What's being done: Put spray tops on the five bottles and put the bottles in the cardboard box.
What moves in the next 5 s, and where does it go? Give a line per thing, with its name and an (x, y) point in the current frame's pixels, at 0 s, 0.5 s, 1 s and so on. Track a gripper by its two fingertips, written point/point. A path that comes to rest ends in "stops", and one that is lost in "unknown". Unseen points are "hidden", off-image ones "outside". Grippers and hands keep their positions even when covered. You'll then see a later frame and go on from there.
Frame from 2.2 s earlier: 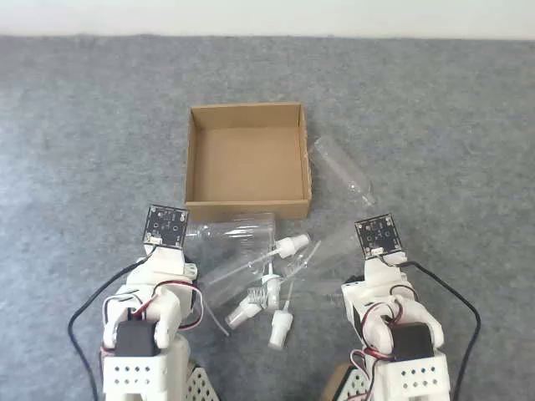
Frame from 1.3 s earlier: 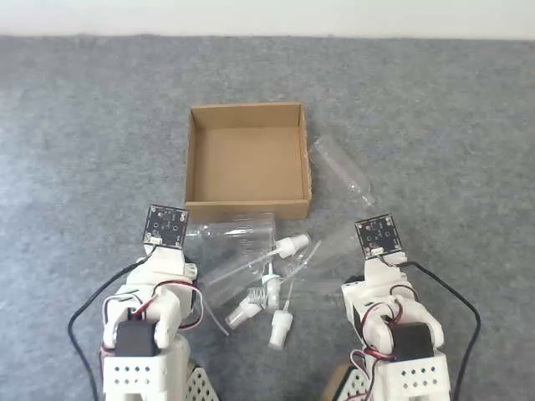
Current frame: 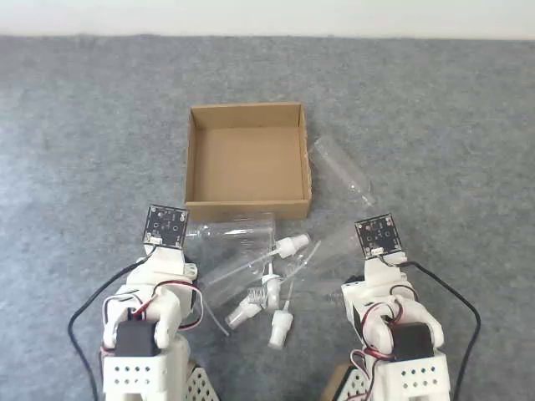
left gripper: (186, 261)/(171, 261) (181, 252)/(166, 252) (177, 243)/(161, 244) (174, 236)/(157, 237) (181, 235)/(155, 236) (188, 234)/(153, 235) stops
right gripper: (353, 277)/(368, 274) (363, 272)/(380, 269) (372, 266)/(392, 264) (381, 257)/(403, 255) (381, 234)/(409, 229) (382, 210)/(416, 204) (375, 190)/(411, 181) (357, 174)/(389, 161) (348, 179)/(379, 163) (339, 184)/(369, 166) (329, 189)/(359, 168)

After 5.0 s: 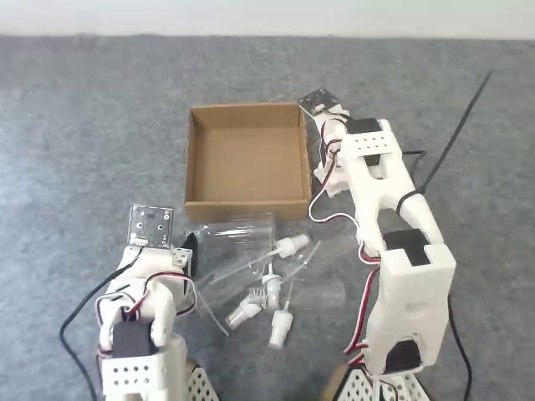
clear plastic bottle: (343, 170) (348, 169) (368, 171) (392, 182) (406, 203) (417, 219) (422, 227) (425, 231) (424, 241) (421, 259) (418, 269)
right gripper: (329, 189)/(359, 168) (336, 193)/(366, 173) (356, 198)/(388, 183) (373, 207)/(408, 201) (385, 216)/(420, 220) (395, 219)/(427, 234) (401, 223)/(428, 244) (406, 223)/(429, 248) (408, 226)/(430, 254) (409, 234)/(430, 261) (402, 231)/(424, 258)

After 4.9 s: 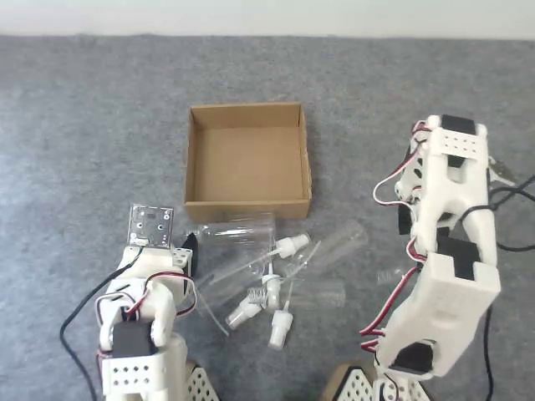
right gripper: (402, 234)/(424, 261) (402, 217)/(425, 245) (408, 200)/(435, 227) (410, 192)/(441, 217) (408, 211)/(443, 227) (401, 232)/(439, 227) (403, 257)/(433, 234) (405, 278)/(425, 246) (406, 285)/(419, 250) (402, 289)/(413, 254) (401, 282)/(416, 249)

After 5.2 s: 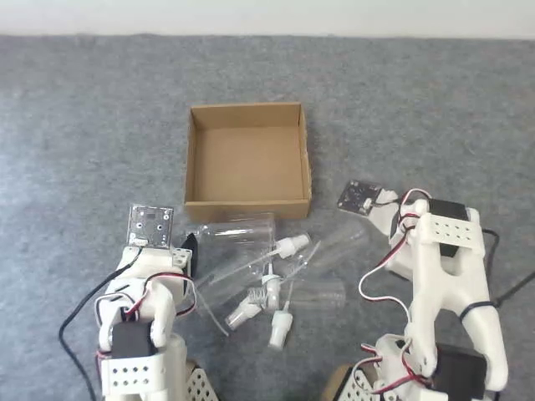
clear plastic bottle: (417, 265) (415, 262) (415, 262) (415, 262) (415, 262) (415, 262) (414, 262) (410, 261) stops
right gripper: (401, 278)/(417, 247) (401, 272)/(424, 245) (400, 274)/(420, 245) (401, 278)/(416, 246) (404, 283)/(415, 249) (404, 281)/(417, 248) (401, 274)/(421, 246) (396, 268)/(421, 244) (394, 272)/(416, 245) (391, 276)/(410, 246) (391, 277)/(410, 246)

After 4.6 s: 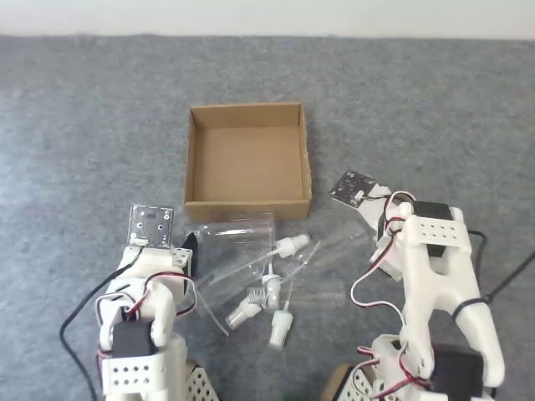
clear plastic bottle: (406, 261) (406, 261) (406, 262) (402, 267) (402, 262) (393, 252) (374, 235) (367, 219) (362, 218) (356, 221) (358, 223)
right gripper: (391, 277)/(410, 246) (391, 277)/(410, 246) (387, 281)/(405, 248) (379, 288)/(399, 252) (380, 287)/(399, 249) (370, 268)/(396, 239) (351, 247)/(386, 224) (345, 222)/(385, 207) (338, 215)/(380, 202) (330, 211)/(374, 199) (333, 211)/(375, 200)

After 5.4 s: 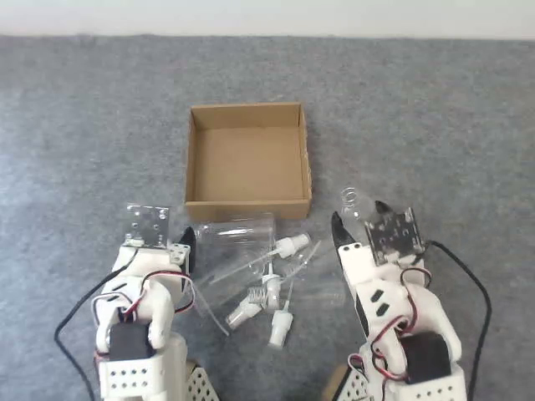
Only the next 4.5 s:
clear plastic bottle: (360, 225) (360, 225) (376, 220) (387, 216) (387, 216) (393, 212) (404, 211) stops
clear plastic bottle: (301, 294) (301, 294) (301, 294) (301, 294) (301, 294) (303, 295) (309, 294) (310, 293) stops
left gripper: (190, 226)/(150, 227) (181, 207)/(145, 204) (187, 219)/(155, 205) (206, 254)/(179, 231) (227, 292)/(207, 263) (239, 318)/(228, 284) (256, 318)/(242, 285) (256, 332)/(244, 298) (254, 323)/(239, 293) (251, 318)/(236, 292)
right gripper: (335, 211)/(376, 200) (335, 211)/(376, 201) (351, 205)/(393, 200) (362, 201)/(405, 200) (363, 200)/(405, 199) (369, 196)/(412, 196) (381, 193)/(423, 195) stops

